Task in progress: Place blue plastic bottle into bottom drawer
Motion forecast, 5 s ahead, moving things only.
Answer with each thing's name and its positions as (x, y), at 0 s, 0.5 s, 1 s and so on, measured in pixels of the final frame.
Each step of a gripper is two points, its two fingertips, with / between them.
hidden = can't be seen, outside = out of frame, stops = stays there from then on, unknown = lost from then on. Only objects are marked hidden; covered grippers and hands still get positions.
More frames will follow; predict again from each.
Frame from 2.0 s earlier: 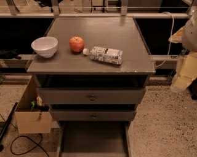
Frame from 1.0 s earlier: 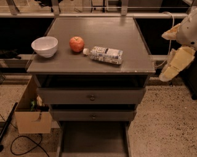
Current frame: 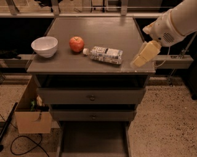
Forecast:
plastic bottle with blue label: (104, 55) (104, 55) (104, 55) (104, 55) (104, 55) (104, 55) (104, 55) (104, 55) (103, 55) (102, 54) (101, 53)
robot gripper with yellow fingers: (133, 65)/(143, 29) (124, 67)/(139, 33) (124, 65)/(138, 36) (125, 60)/(137, 33) (123, 57)/(132, 30) (121, 59)/(130, 32) (117, 62)/(126, 35) (113, 63)/(121, 39) (111, 63)/(119, 42) (110, 61)/(117, 45) (110, 59)/(115, 47)

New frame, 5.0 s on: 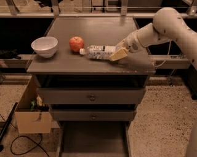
plastic bottle with blue label: (101, 53) (101, 53) (103, 49) (105, 43) (110, 35) (113, 41) (115, 62) (114, 67) (113, 73) (112, 91) (107, 104)
robot gripper with yellow fingers: (110, 59)/(115, 47) (110, 59)/(115, 47) (112, 55)/(117, 44) (115, 50)/(120, 38) (121, 43)/(127, 31) (124, 50)/(131, 37) (125, 72)/(133, 57) (125, 78)/(133, 63) (125, 85)/(132, 69) (123, 104)/(130, 87) (117, 118)/(124, 101)

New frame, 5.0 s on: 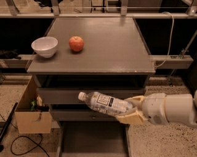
plastic bottle with blue label: (107, 104) (103, 109) (102, 110) (104, 116) (108, 120) (110, 123) (106, 125) (108, 127) (110, 126) (104, 131) (98, 136)
robot gripper with yellow fingers: (117, 118)/(124, 101) (112, 122)/(119, 106) (110, 122)/(117, 107) (112, 128)/(118, 114) (115, 130)/(121, 118) (116, 132)/(121, 120) (113, 134)/(118, 122) (114, 135)/(119, 125) (115, 134)/(120, 124) (110, 139)/(115, 128) (104, 143)/(109, 132)

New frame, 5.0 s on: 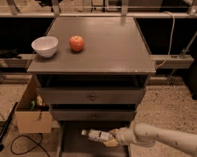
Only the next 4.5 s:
plastic bottle with blue label: (98, 136) (96, 140) (96, 140) (97, 139) (96, 140) (96, 140) (99, 140) (100, 139) (101, 138) (101, 137)
robot gripper with yellow fingers: (104, 143)/(109, 132) (102, 148)/(106, 137) (102, 148)/(106, 138) (102, 147)/(107, 137) (101, 148)/(106, 137) (102, 147)/(106, 137) (104, 146)/(108, 136) (105, 145)/(109, 136) (105, 144)/(109, 135) (105, 144)/(110, 134)

